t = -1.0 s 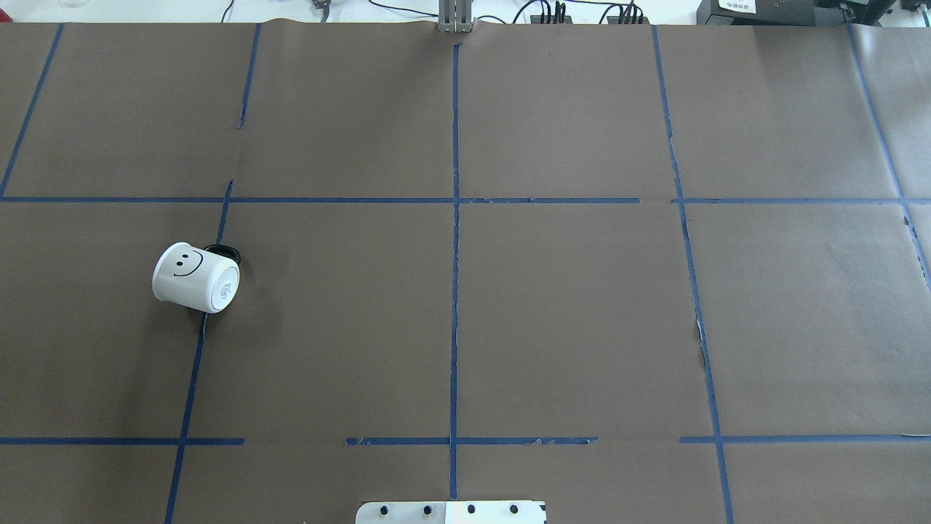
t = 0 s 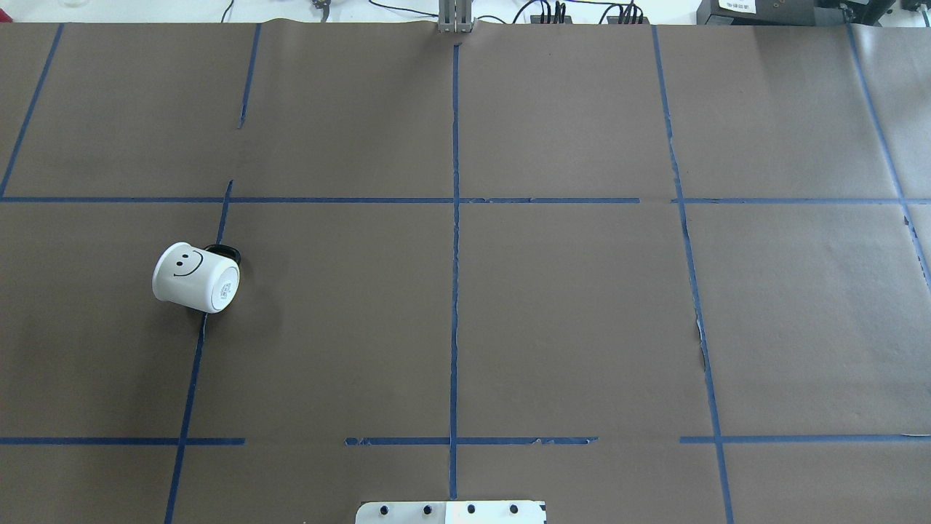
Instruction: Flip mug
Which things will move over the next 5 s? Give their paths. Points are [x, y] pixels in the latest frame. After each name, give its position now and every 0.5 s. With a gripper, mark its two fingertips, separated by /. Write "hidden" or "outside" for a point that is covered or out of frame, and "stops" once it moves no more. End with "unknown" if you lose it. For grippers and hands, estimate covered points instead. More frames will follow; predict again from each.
white smiley mug: [196, 277] [196, 277] [196, 277] [196, 277] [196, 277] [196, 277] [197, 278] [204, 287] [259, 271] [323, 259] [388, 250]
robot's left gripper: outside outside outside outside/[24, 253] [52, 245]/[78, 244] [135, 248]/[153, 249] [183, 267]/[194, 269] [208, 293]/[211, 293] [269, 269]/[270, 268] [327, 256]/[328, 255] [410, 225]/[412, 224]

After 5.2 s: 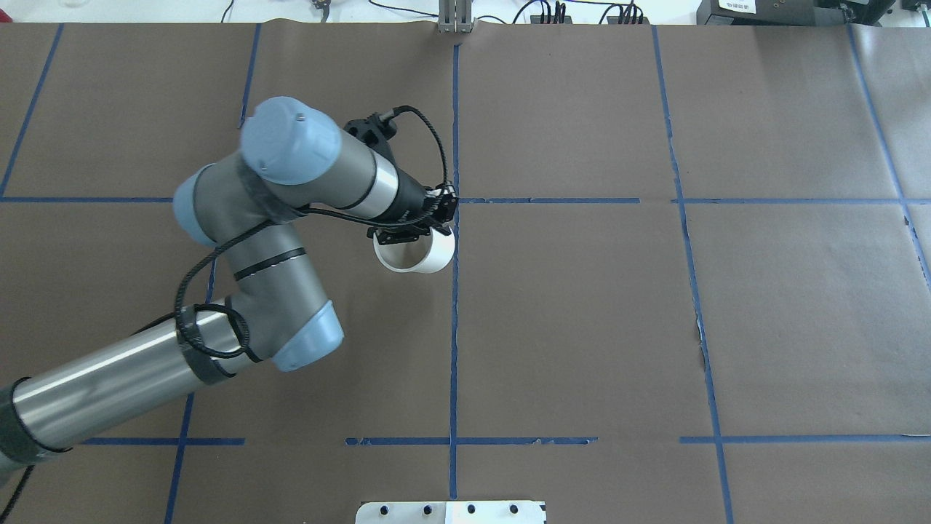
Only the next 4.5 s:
white smiley mug: [415, 246] [434, 261] [438, 269] stops
robot's left gripper: [442, 233]/[445, 231] [462, 260]/[464, 259] [451, 270]/[481, 260] [342, 225]/[402, 218] [77, 165]/[134, 182] outside outside outside outside outside

